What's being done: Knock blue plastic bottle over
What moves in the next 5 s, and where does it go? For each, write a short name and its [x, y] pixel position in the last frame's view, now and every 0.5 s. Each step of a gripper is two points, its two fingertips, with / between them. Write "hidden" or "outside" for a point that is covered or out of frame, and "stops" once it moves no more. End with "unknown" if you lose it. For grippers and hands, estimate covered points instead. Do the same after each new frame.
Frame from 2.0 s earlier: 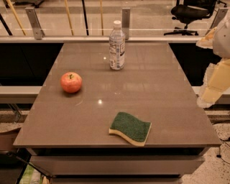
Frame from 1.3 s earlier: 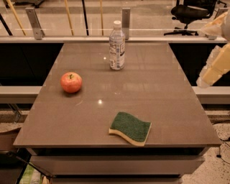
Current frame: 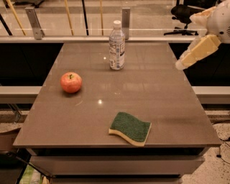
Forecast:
robot gripper with yellow fingers: [179, 66]/[191, 18] [172, 63]/[189, 20] [167, 61]/[182, 20] [161, 58]/[175, 19] [154, 53]/[170, 17] [144, 49]/[161, 16] [136, 47]/[152, 16] [129, 47]/[144, 18] [123, 50]/[138, 23] [120, 51]/[133, 27] [116, 53]/[129, 31]

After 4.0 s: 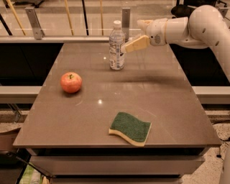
clear plastic water bottle: [117, 47] [117, 47] [117, 47] [117, 47] [116, 47] [115, 47] [117, 46] [122, 42] [126, 41] [129, 43] [132, 44]
robot gripper with yellow fingers: [123, 50]/[138, 23] [120, 51]/[133, 27] [116, 53]/[129, 31] [113, 53]/[124, 35] [110, 49]/[118, 39] [110, 48]/[116, 40] [111, 46]/[117, 38] [115, 43]/[120, 35] [119, 42]/[123, 35] [121, 43]/[124, 36] [123, 45]/[125, 37]

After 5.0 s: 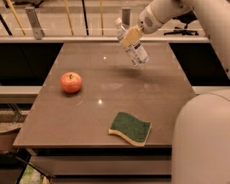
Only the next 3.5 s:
clear plastic water bottle: [132, 44] [132, 49] [133, 53] [132, 55] [130, 58] [129, 59] [127, 60] [126, 60]
robot gripper with yellow fingers: [123, 45]/[125, 37] [122, 50]/[126, 42] [122, 55]/[126, 47] [122, 58]/[126, 50] [121, 60]/[125, 52] [120, 62]/[124, 53] [118, 64]/[122, 55] [117, 65]/[121, 56]

